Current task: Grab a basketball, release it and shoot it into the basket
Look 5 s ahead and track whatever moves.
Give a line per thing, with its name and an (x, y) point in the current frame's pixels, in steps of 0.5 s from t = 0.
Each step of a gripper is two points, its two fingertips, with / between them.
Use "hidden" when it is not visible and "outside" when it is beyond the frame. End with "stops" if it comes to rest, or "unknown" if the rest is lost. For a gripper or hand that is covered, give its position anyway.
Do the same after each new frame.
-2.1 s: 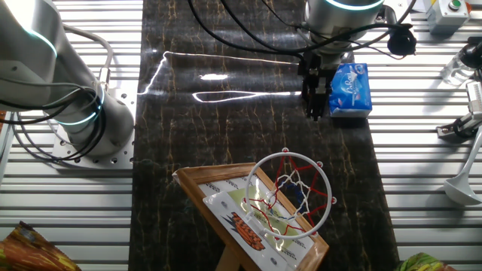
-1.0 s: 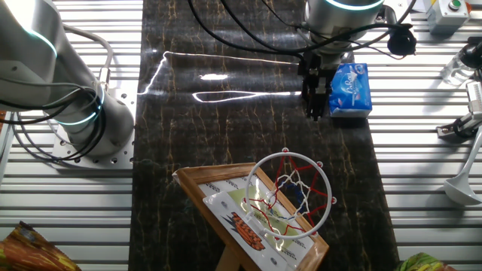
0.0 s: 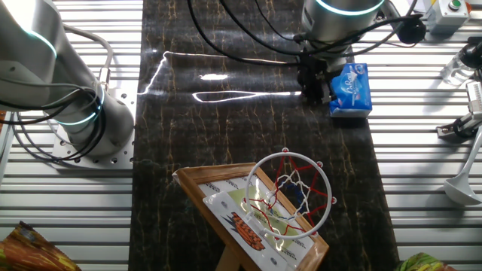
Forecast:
gripper: (306, 96)/(308, 102) (307, 99)/(307, 99) (308, 98)/(308, 98) (317, 89)/(317, 89) (325, 87)/(326, 87) (324, 83)/(328, 89) (324, 83)/(328, 90) (324, 83)/(329, 89) (323, 83)/(328, 89) (322, 75)/(328, 82) (321, 71)/(329, 81)

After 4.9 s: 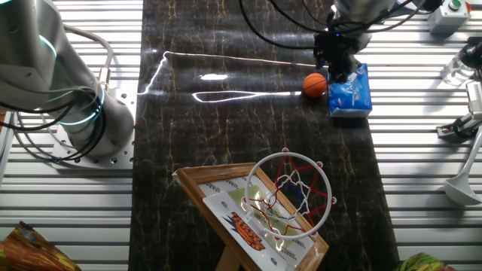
gripper: (321, 71)/(329, 81) (321, 71)/(329, 81) (321, 71)/(329, 81) (321, 71)/(329, 81) (319, 70)/(330, 83) (317, 67)/(333, 85) (317, 67)/(332, 84) (314, 72)/(329, 88) (309, 75)/(323, 91) stops

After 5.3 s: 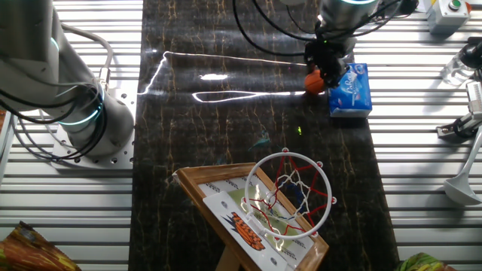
small orange basketball: (316, 81) (322, 84) (325, 88) (321, 92) (313, 97) (313, 97) (314, 97) (314, 97) (314, 97) (318, 102) (329, 112)
gripper: (313, 77)/(325, 89) (319, 78)/(333, 91) (321, 81)/(336, 94) (310, 87)/(326, 100) (307, 89)/(325, 101) (307, 89)/(323, 101) (308, 88)/(325, 101) (307, 89)/(325, 101) (307, 90)/(325, 101) (316, 98)/(335, 109) (329, 103)/(350, 116)

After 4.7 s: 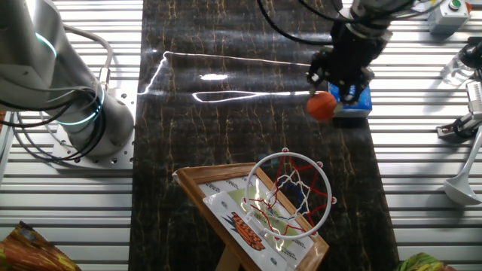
small orange basketball: (322, 106) (334, 117) (317, 142) (313, 155) (306, 168) (304, 177) (300, 182) (301, 181) (308, 174) (346, 140) (383, 106)
gripper: (319, 99)/(338, 111) (326, 105)/(348, 118) (307, 131)/(332, 145) (301, 145)/(328, 159) (296, 154)/(323, 168) (293, 168)/(319, 181) (288, 172)/(313, 184) (289, 172)/(314, 183) (290, 172)/(315, 183) (285, 167)/(318, 183) (281, 137)/(305, 154)

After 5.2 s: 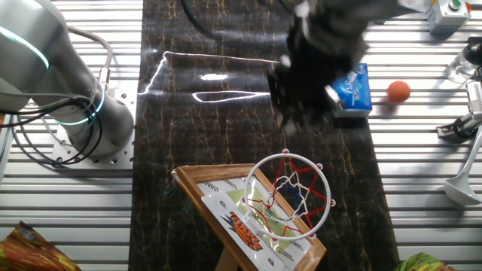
small orange basketball: (398, 92) (416, 92) (433, 91) (452, 92) (474, 93) (471, 93) (468, 93) (466, 93) (469, 93) stops
gripper: (279, 120)/(295, 133) (270, 87)/(270, 87) (270, 74)/(270, 74) (285, 76)/(285, 76) (303, 75)/(303, 75) (310, 69)/(310, 69) (309, 65)/(309, 65) (308, 70)/(308, 70) (308, 73)/(308, 73) stops

